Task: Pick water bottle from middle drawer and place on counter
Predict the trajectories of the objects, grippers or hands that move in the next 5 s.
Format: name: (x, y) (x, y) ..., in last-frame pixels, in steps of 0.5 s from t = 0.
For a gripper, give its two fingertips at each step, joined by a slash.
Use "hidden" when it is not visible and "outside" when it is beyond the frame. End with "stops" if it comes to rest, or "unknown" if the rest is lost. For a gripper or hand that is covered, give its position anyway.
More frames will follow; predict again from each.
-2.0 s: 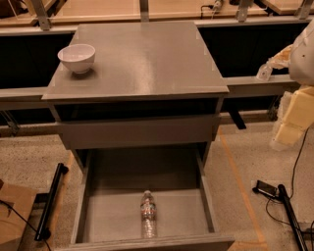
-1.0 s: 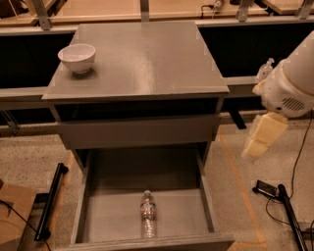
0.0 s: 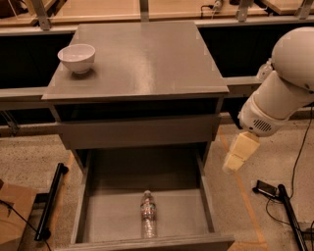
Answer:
clear plastic water bottle: (149, 216) (149, 216) (149, 216) (149, 216) (149, 216) (149, 216) (149, 216) (149, 216) (149, 216) (143, 215) (137, 215)
robot gripper with yellow fingers: (227, 171)/(239, 117) (203, 181)/(221, 139) (174, 196)/(195, 163) (173, 196)/(195, 166) (170, 198)/(193, 170) (161, 200)/(189, 179) (152, 202)/(184, 189) (139, 205)/(175, 196) (126, 207)/(165, 203) (128, 213)/(154, 208) (129, 216)/(144, 214)

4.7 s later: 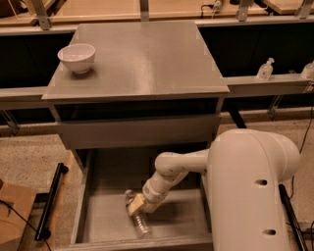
clear plastic water bottle: (137, 215) (137, 216) (145, 206) (157, 190) (170, 174) (186, 174) (199, 177) (209, 177) (225, 168) (241, 128) (250, 111)
robot gripper with yellow fingers: (130, 214)/(144, 211) (129, 218)/(143, 216) (137, 209)/(151, 207) (149, 193)/(162, 190) (162, 177)/(174, 174) (178, 177)/(190, 172) (190, 181)/(203, 175) (199, 179)/(212, 174) (215, 170)/(228, 164) (229, 133)/(243, 125) (236, 118)/(251, 108)

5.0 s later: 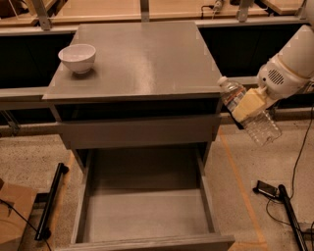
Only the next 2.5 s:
clear plastic water bottle: (250, 111) (252, 94) (238, 66) (212, 42) (186, 43) (172, 53)
robot gripper with yellow fingers: (236, 118)/(251, 108) (239, 100)/(254, 92) (225, 74)/(240, 65) (202, 52)/(215, 42) (178, 54)/(189, 43) (164, 63)/(175, 51)

